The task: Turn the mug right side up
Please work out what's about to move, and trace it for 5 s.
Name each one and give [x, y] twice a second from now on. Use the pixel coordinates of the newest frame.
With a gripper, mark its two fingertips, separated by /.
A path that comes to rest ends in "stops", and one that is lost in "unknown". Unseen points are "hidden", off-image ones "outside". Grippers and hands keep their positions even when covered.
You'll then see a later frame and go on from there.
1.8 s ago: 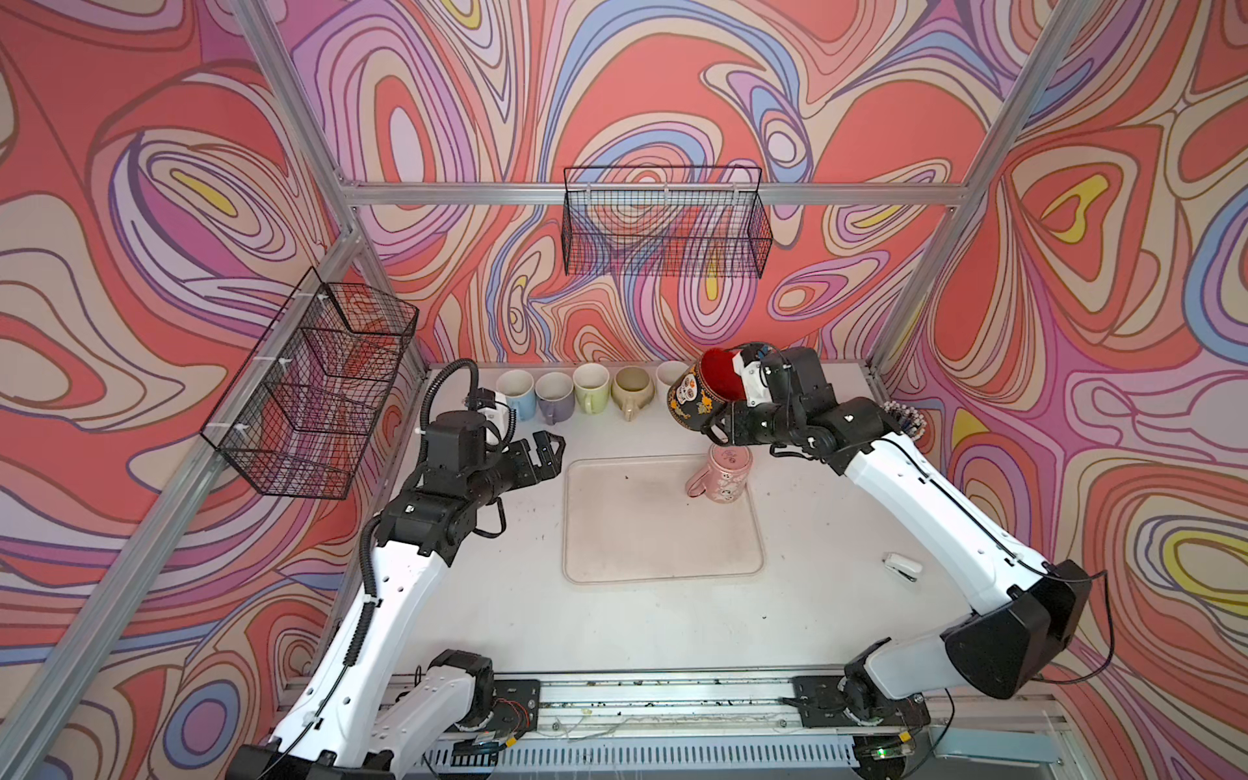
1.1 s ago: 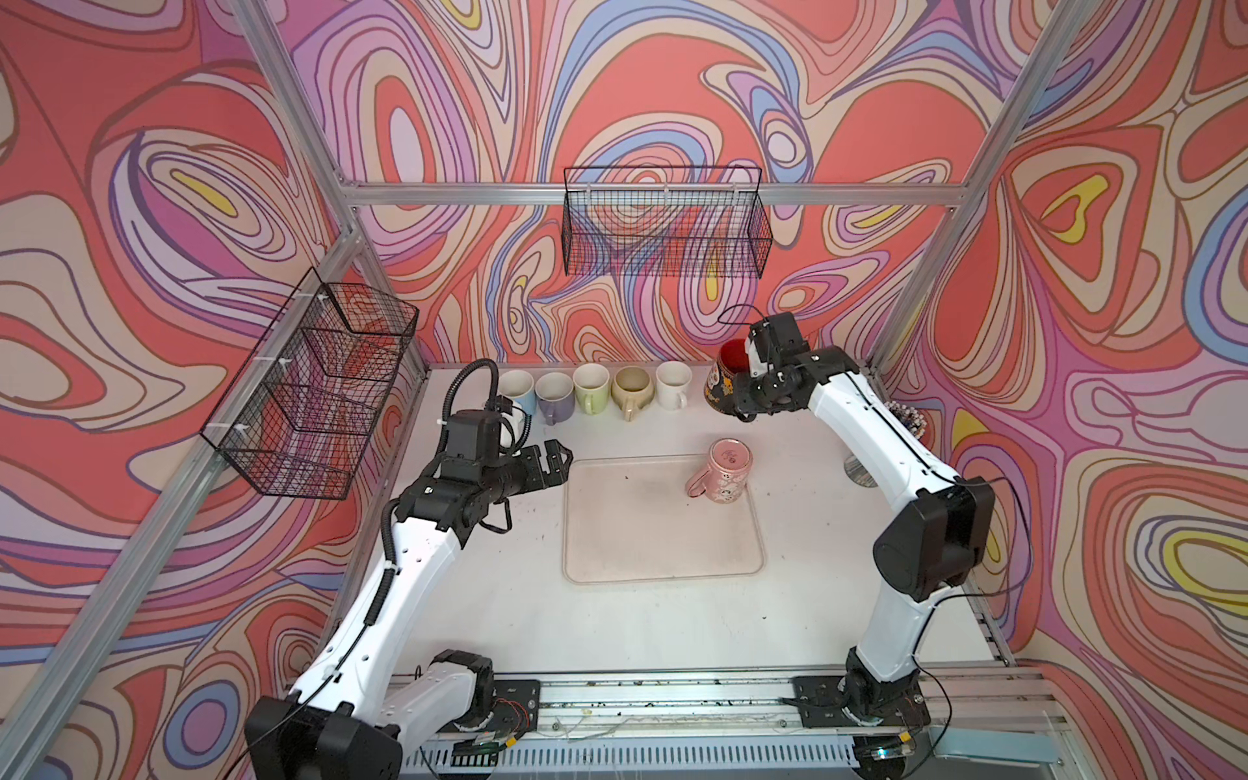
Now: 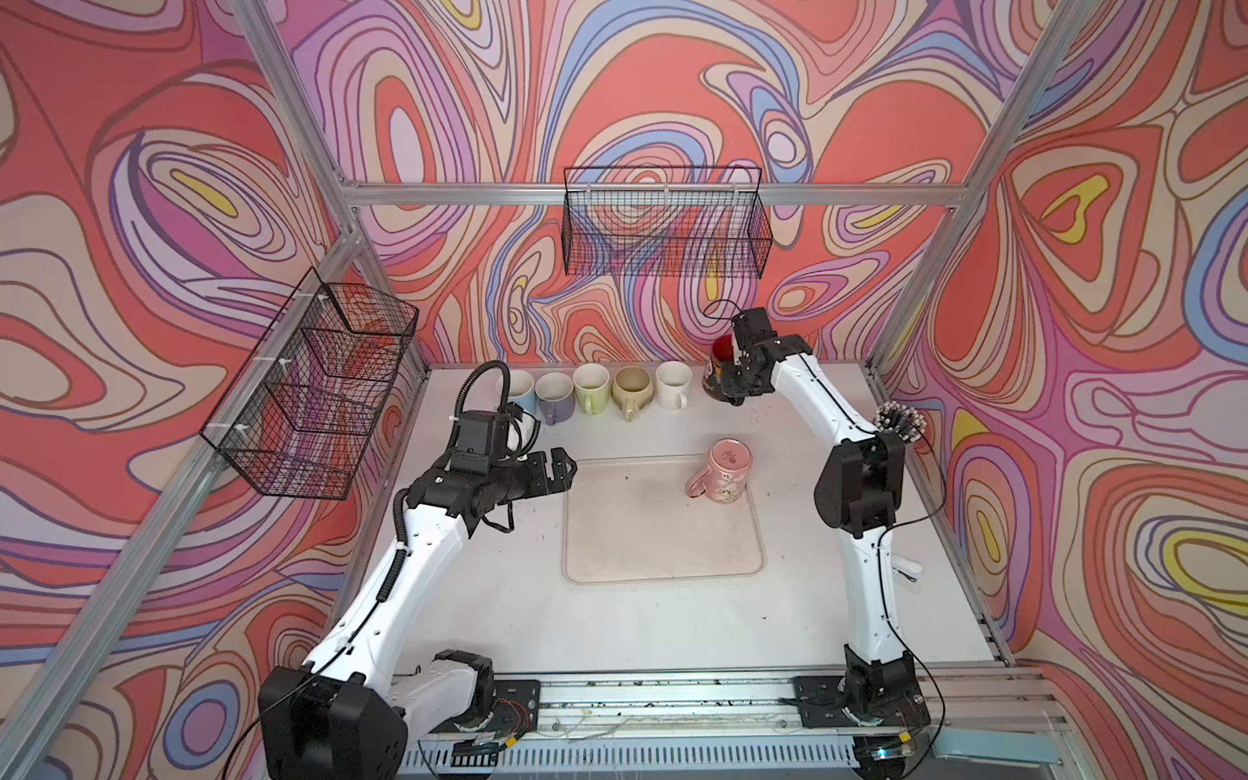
robot's left gripper: [529, 476]/[575, 467] [529, 477]/[575, 468] [530, 477]/[576, 468] [529, 477]/[576, 468] [530, 477]/[576, 469] [537, 475]/[580, 470] [564, 482]/[608, 487] [606, 471]/[648, 489] [645, 485]/[668, 504] [685, 473]/[703, 493] [702, 468]/[717, 489]
robot's right gripper: [733, 387]/[739, 387] [723, 397]/[729, 397] [720, 397]/[726, 397] [717, 396]/[722, 396] [711, 392]/[721, 393] [719, 367]/[735, 367] [747, 378]/[766, 380] [752, 426]/[770, 430] [754, 451]/[773, 457] [774, 476]/[789, 489] [772, 472]/[786, 485]

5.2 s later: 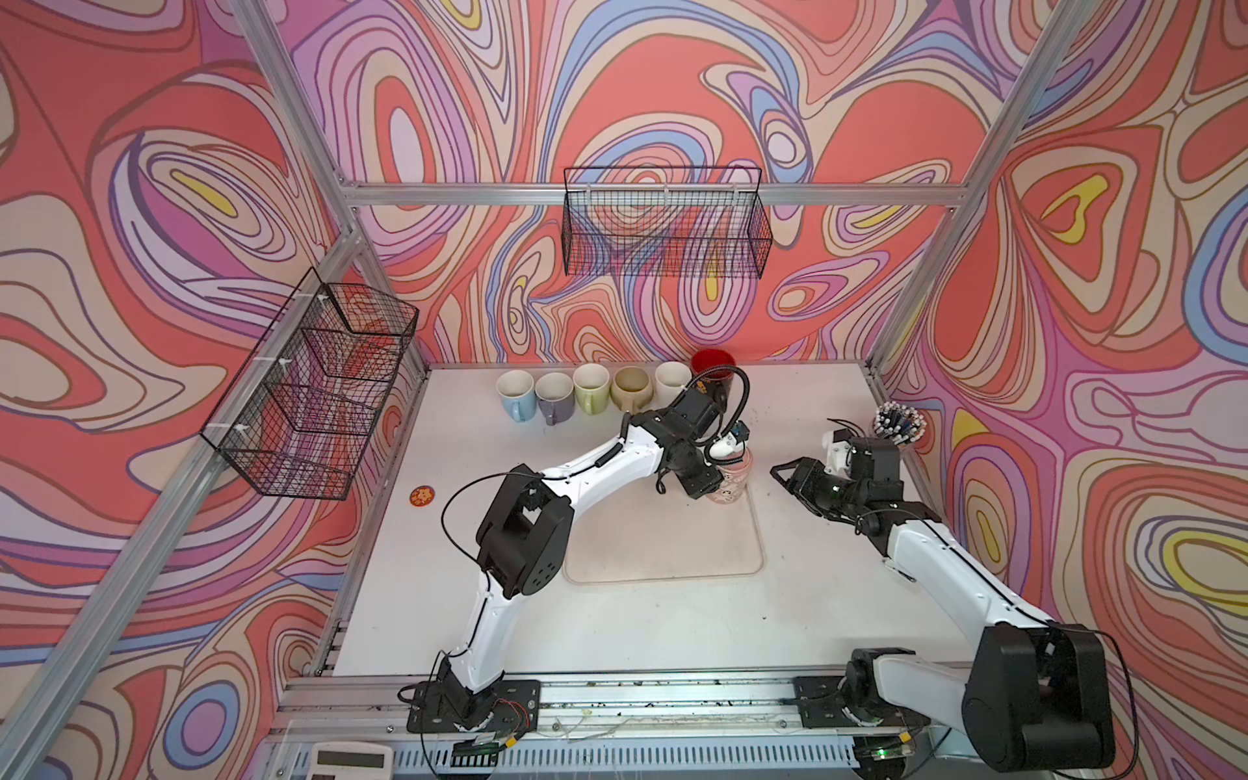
pink patterned mug: [725, 470] [725, 470] [725, 470] [725, 470] [724, 471] [713, 477] [696, 459] [683, 435] [681, 407] [681, 395] [684, 386]
robot's left gripper: [704, 469]/[718, 490] [706, 470]/[719, 491] [704, 475]/[713, 489] [703, 476]/[707, 482] [702, 474]/[706, 480] [691, 487]/[695, 493] [674, 473]/[680, 477] [662, 458]/[668, 460] [667, 433]/[673, 434] [669, 424]/[673, 425] [674, 418]/[678, 418]
robot's right gripper: [772, 470]/[786, 483] [771, 469]/[785, 482] [770, 469]/[784, 481] [770, 469]/[784, 482] [770, 470]/[784, 482] [769, 470]/[782, 483] [764, 472]/[779, 487] [765, 459]/[777, 474] [735, 464]/[736, 467] [718, 447]/[708, 448] [702, 440]/[689, 438]

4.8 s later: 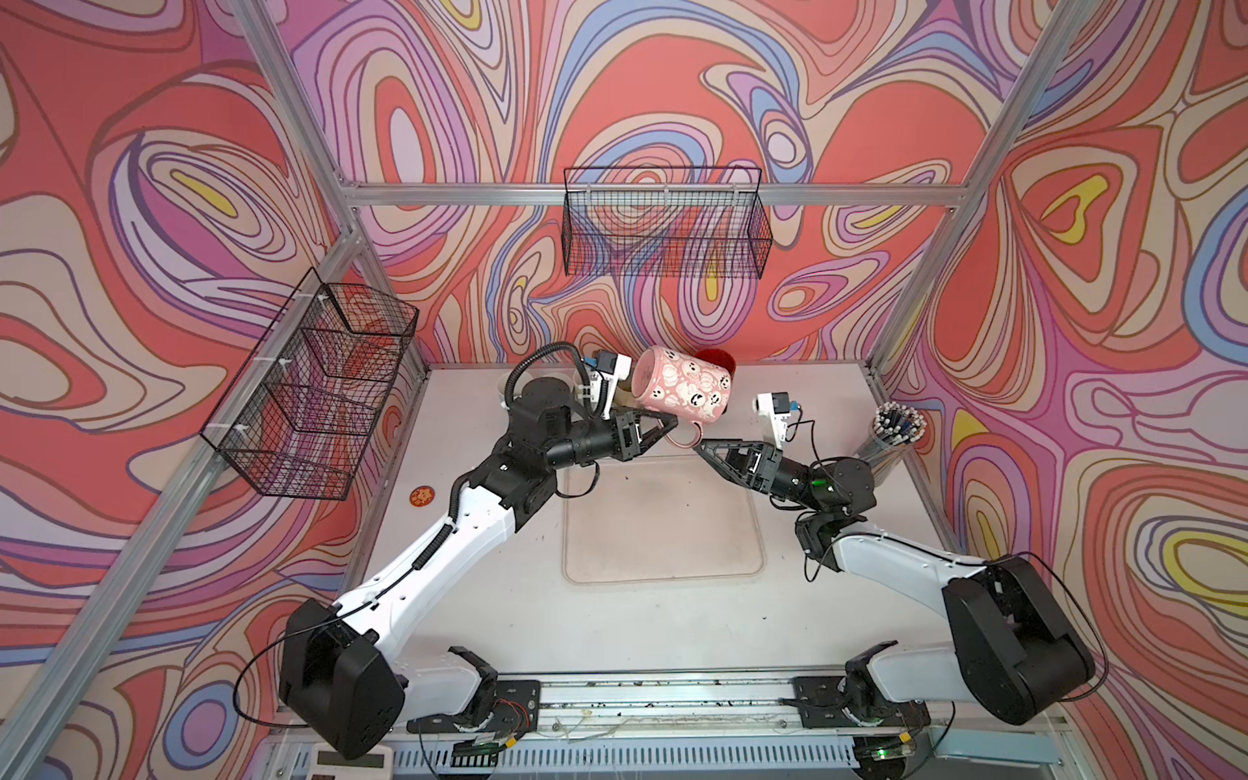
pink patterned mug: [683, 388] [688, 382] [690, 380] [688, 380] [680, 384] [679, 390] [695, 400] [719, 413] [742, 414] [772, 396] [772, 388]
robot's left gripper: [671, 419]/[676, 420] [677, 416]/[681, 416] [680, 414]/[684, 414] [679, 413]/[683, 413] [668, 415]/[676, 414] [652, 414]/[668, 413] [624, 413]/[657, 416] [569, 418]/[616, 422] [527, 451]/[581, 455] [518, 458]/[573, 464] [516, 463]/[571, 469]
robot's right gripper: [705, 446]/[693, 444] [695, 426]/[684, 426] [688, 419]/[682, 419] [682, 420]/[680, 420] [678, 422]/[676, 423] [678, 424]/[676, 426] [687, 435]/[687, 437] [722, 438]/[727, 439] [751, 433]/[757, 434] [778, 413]/[785, 414] [769, 408]/[776, 409]

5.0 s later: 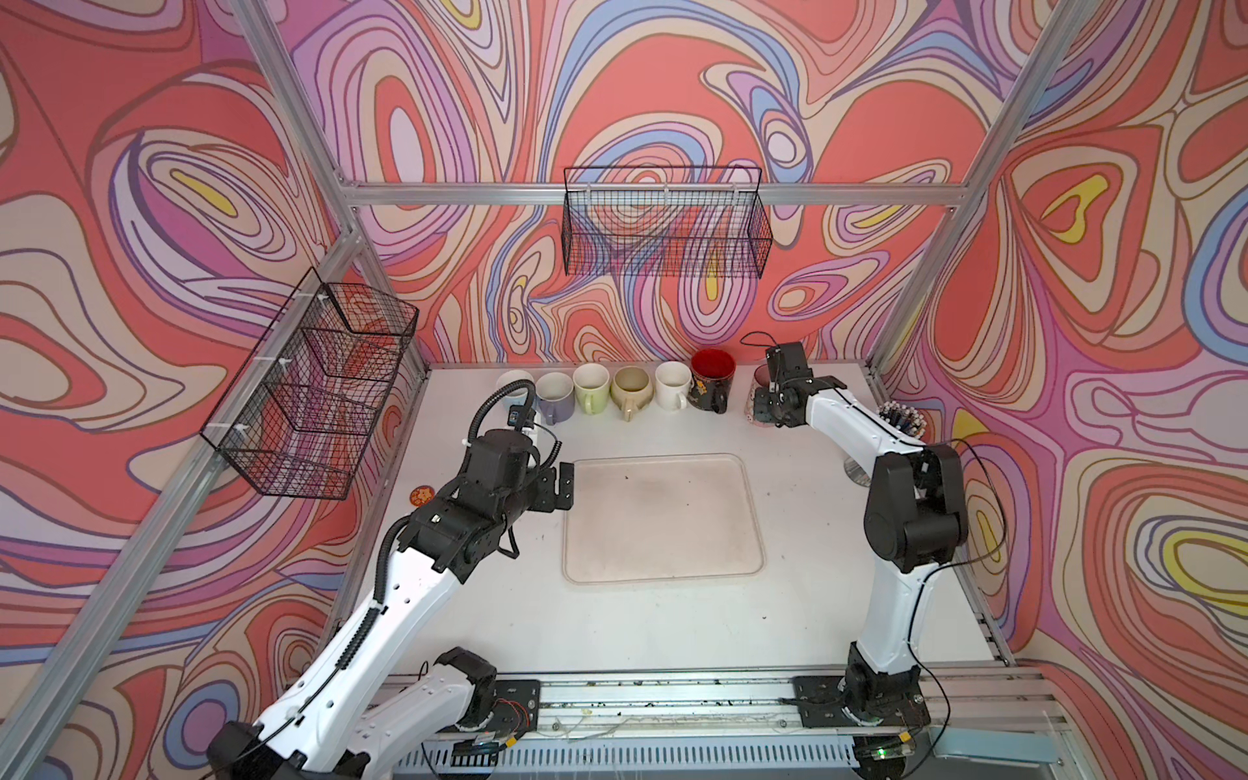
robot's left gripper: [516, 463]/[571, 469] [516, 467]/[571, 473] [516, 468]/[571, 474] [516, 468]/[570, 474] [516, 468]/[570, 474] [516, 468]/[570, 474] [516, 467]/[570, 474] [515, 467]/[570, 474] [511, 466]/[566, 472] [496, 460]/[553, 463] [476, 461]/[534, 456]
robot's right gripper: [769, 408]/[776, 409] [766, 393]/[773, 393] [758, 390]/[764, 390] [758, 392]/[763, 392] [756, 392]/[761, 392] [754, 395]/[760, 395] [753, 396]/[759, 396] [744, 400]/[759, 401] [750, 387]/[771, 389] [778, 393]/[810, 399] [787, 442]/[832, 455]

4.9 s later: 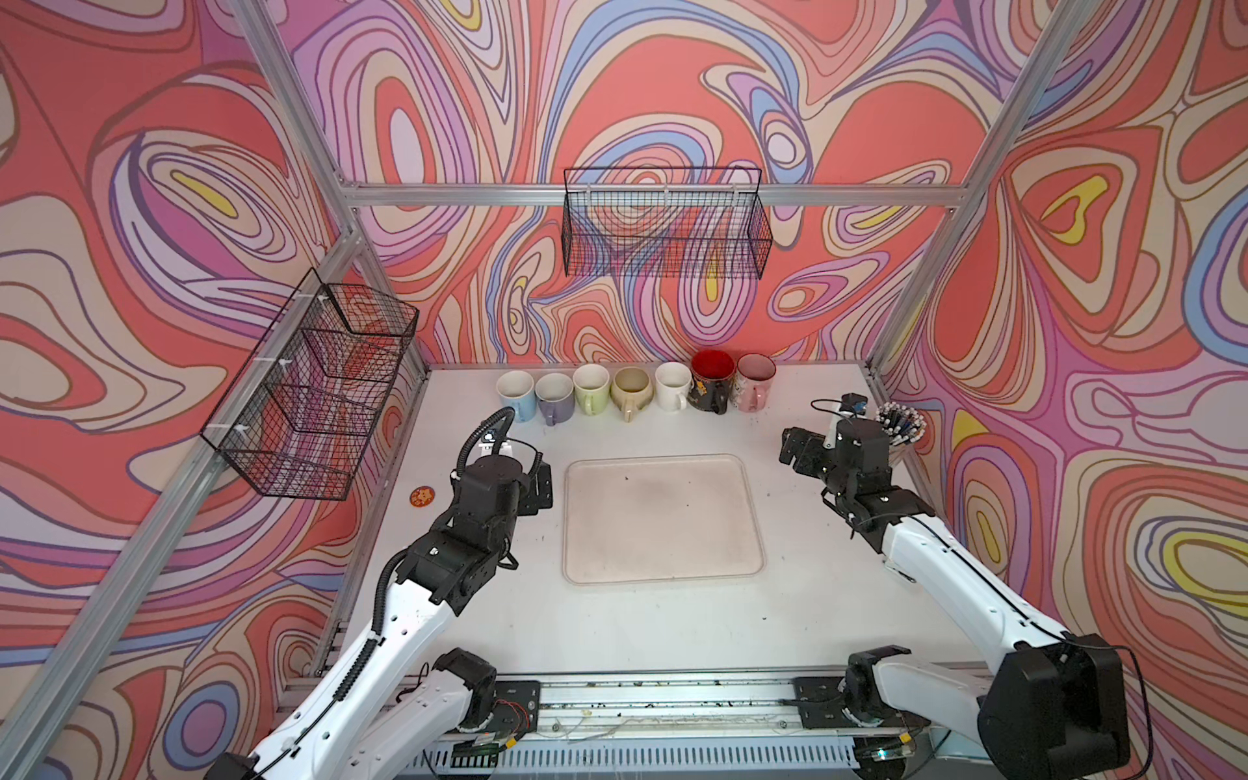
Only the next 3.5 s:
robot's left gripper: [481, 464]/[539, 462] [453, 466]/[505, 454] [467, 449]/[514, 441] [467, 449]/[515, 443] [467, 468]/[513, 462] [478, 500]/[526, 497] [473, 466]/[521, 463] [477, 469]/[524, 467]
robot's right gripper: [784, 432]/[829, 444] [800, 454]/[849, 465] [794, 423]/[841, 430] [792, 432]/[838, 438] [790, 442]/[835, 448] [787, 474]/[834, 478] [794, 439]/[838, 443] [786, 449]/[830, 452]

